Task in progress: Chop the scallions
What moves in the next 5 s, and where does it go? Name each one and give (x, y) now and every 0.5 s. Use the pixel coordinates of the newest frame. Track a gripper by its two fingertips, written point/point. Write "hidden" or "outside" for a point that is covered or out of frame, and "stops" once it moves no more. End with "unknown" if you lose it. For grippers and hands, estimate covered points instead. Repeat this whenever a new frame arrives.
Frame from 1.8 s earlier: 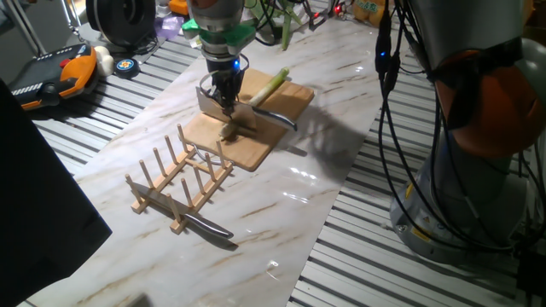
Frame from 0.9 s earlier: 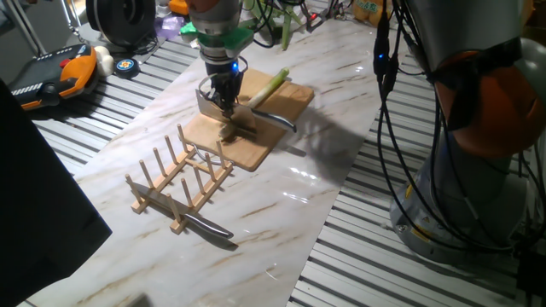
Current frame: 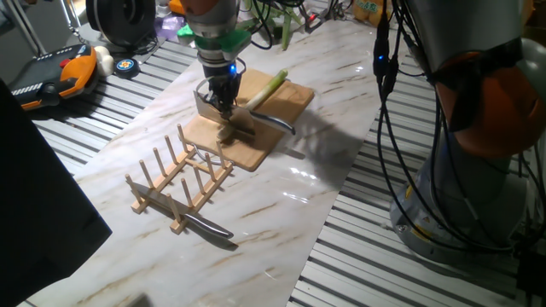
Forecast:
steel cleaver: (237, 114) (237, 114) (237, 114) (237, 114) (238, 114) (239, 115) (240, 115) (242, 114) (244, 113) (246, 111) (246, 106)
gripper: (228, 118)/(229, 118) (228, 119)/(228, 118) (229, 119)/(229, 118) (229, 119)/(230, 119) (229, 120)/(230, 120) (229, 121)/(230, 120) (231, 119)/(232, 118) (232, 123)/(232, 123) (236, 121)/(236, 121) (238, 114)/(238, 113) (237, 106)/(237, 105)

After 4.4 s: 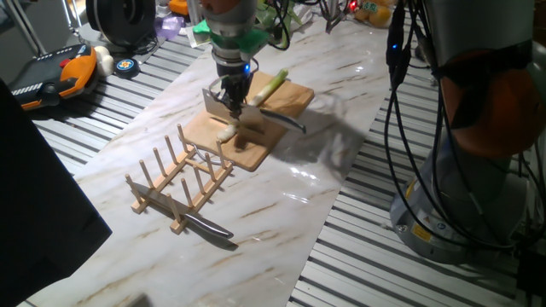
steel cleaver: (246, 112) (246, 107) (246, 102) (245, 101) (244, 102) (242, 104) (243, 104) stops

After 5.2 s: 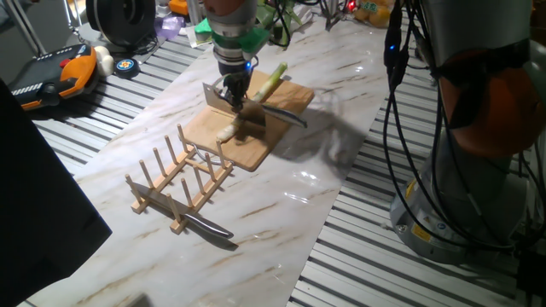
gripper: (239, 112)/(240, 111) (241, 115)/(241, 114) (240, 116)/(241, 116) (241, 116)/(242, 116) (232, 115)/(238, 108) (232, 112)/(238, 105) (231, 107)/(238, 100) (234, 103)/(235, 102) (234, 102)/(234, 101) (235, 100)/(235, 99) (235, 91)/(236, 90)

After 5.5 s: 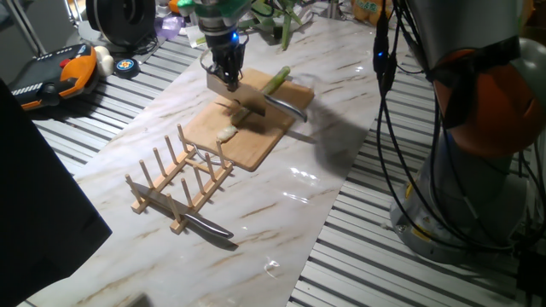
steel cleaver: (250, 97) (251, 98) (254, 99) (259, 98) (260, 101) (258, 101) (260, 102) (261, 103) stops
gripper: (234, 90)/(235, 89) (234, 94)/(235, 93) (238, 93)/(239, 92) (242, 91)/(243, 91) (244, 95)/(244, 94) (242, 97)/(242, 96) (244, 97)/(245, 96) (245, 98)/(245, 97) stops

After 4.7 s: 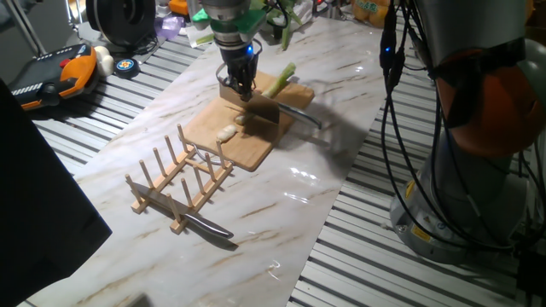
steel cleaver: (264, 106) (265, 105) (266, 104) (267, 104) (268, 104) (269, 105) (271, 95) stops
scallion stalk: (266, 94) (268, 93) (269, 93) (270, 94) (270, 94) (269, 94) (272, 90) (275, 87) stops
gripper: (248, 100)/(248, 99) (245, 102)/(246, 101) (250, 102)/(250, 101) (250, 104)/(250, 103) (255, 105)/(255, 104) (254, 104)/(254, 103) (254, 95)/(255, 94) (260, 86)/(261, 85) (257, 90)/(258, 89) (259, 93)/(260, 93) (260, 95)/(260, 94)

